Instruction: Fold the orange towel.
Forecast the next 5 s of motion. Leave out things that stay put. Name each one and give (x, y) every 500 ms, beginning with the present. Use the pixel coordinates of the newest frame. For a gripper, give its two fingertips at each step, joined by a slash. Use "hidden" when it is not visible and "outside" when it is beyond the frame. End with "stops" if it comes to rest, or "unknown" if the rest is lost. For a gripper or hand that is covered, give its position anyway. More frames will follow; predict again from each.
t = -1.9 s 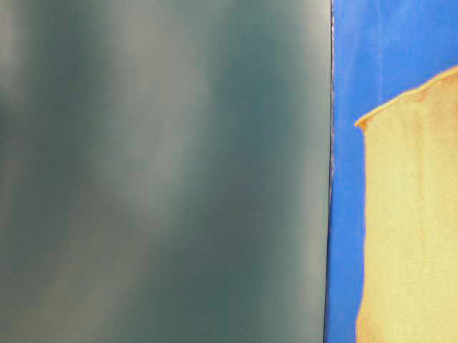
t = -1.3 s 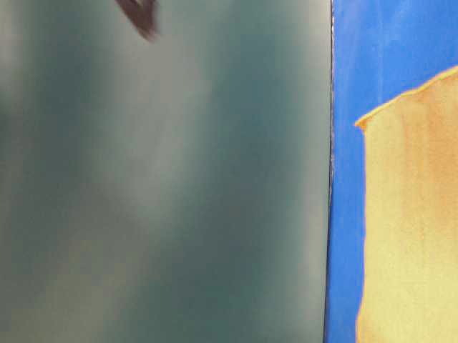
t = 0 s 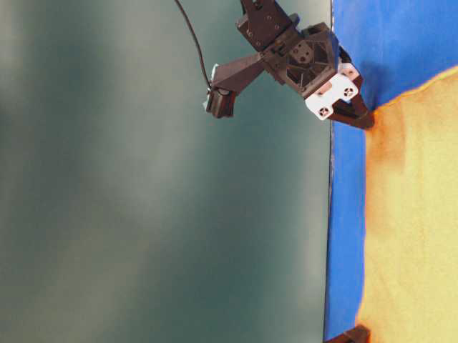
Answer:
orange towel: (414, 218) (414, 218) (409, 219) (402, 219) (423, 206) (432, 200) (434, 200) stops
right gripper: (369, 129)/(374, 124) (367, 129)/(370, 124) (350, 131)/(352, 127) (342, 127)/(345, 123) (382, 106)/(385, 101) (414, 92)/(418, 86) (432, 87)/(438, 80) (451, 82)/(457, 73) (346, 84)/(355, 76) (357, 98)/(364, 91) (393, 102)/(398, 96)
left gripper: (360, 326)/(369, 331) (361, 332)/(366, 336) (345, 326)/(349, 330) (325, 329)/(330, 334) outside outside outside outside outside outside outside

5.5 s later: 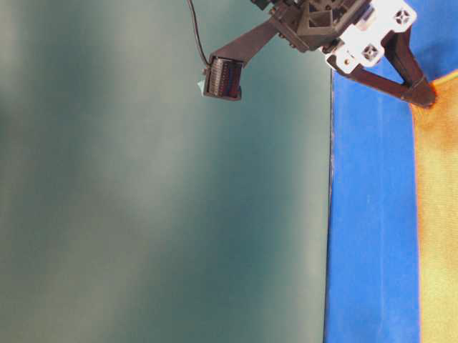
orange towel: (438, 203) (432, 199) (361, 197) (344, 189) (348, 145) (354, 99) (354, 49) (362, 5) (397, 67) (408, 96) (409, 105)
right gripper: (430, 106)/(434, 100) (409, 103)/(413, 98) (292, 83)/(296, 78) (259, 73)/(264, 69) (261, 78)/(265, 74) (266, 108)/(270, 104) (268, 78)/(272, 74) (269, 20)/(273, 16) (301, 106)/(305, 102) (315, 146)/(319, 141) (307, 134)/(311, 130)
left gripper: outside outside outside outside (246, 197)/(254, 201) (253, 63)/(263, 69) (268, 0)/(277, 3) outside (453, 106)/(457, 113) (456, 125)/(457, 132) (420, 176)/(423, 183)

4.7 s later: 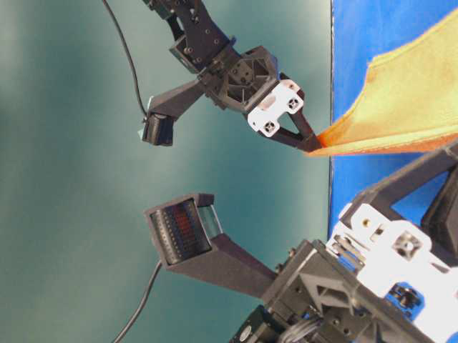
orange towel: (408, 100) (410, 108) (411, 115) (412, 120) (412, 120) (412, 120) (412, 120) (414, 120) (414, 120) (406, 128) (398, 125)
right gripper: (317, 151)/(321, 146) (302, 125)/(306, 120) (287, 99)/(292, 94) (270, 54)/(275, 49) (260, 13)/(266, 8) (286, 34)/(294, 28) (340, 74)/(347, 68) (379, 79)/(384, 71) (380, 74)/(384, 69) (361, 81)/(365, 76) (342, 85)/(345, 81)
left gripper: (457, 136)/(457, 143) (398, 198)/(403, 206) (338, 260)/(349, 269) (303, 297)/(316, 306) outside (271, 286)/(280, 289) (337, 180)/(346, 185) (373, 170)/(380, 174) (371, 174)/(377, 178) (353, 180)/(358, 184) (333, 181)/(338, 184)

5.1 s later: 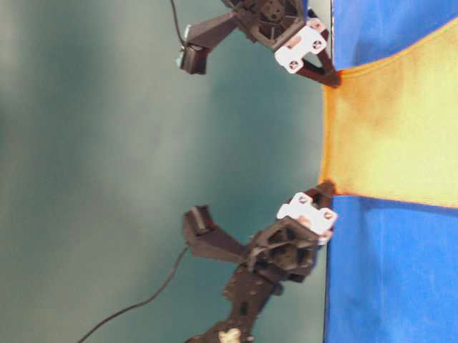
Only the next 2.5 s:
orange towel: (396, 124) (377, 122) (393, 117) (421, 114) (427, 114) (427, 116)
right gripper: (337, 86)/(341, 82) (297, 79)/(301, 75) (335, 51)/(339, 47) (409, 33)/(414, 27) (425, 33)/(439, 27) (424, 39)/(449, 32)
left gripper: (328, 181)/(333, 184) (294, 184)/(299, 187) (337, 183)/(344, 188) (423, 192)/(431, 198) (435, 201)/(454, 208) (425, 209)/(457, 216)

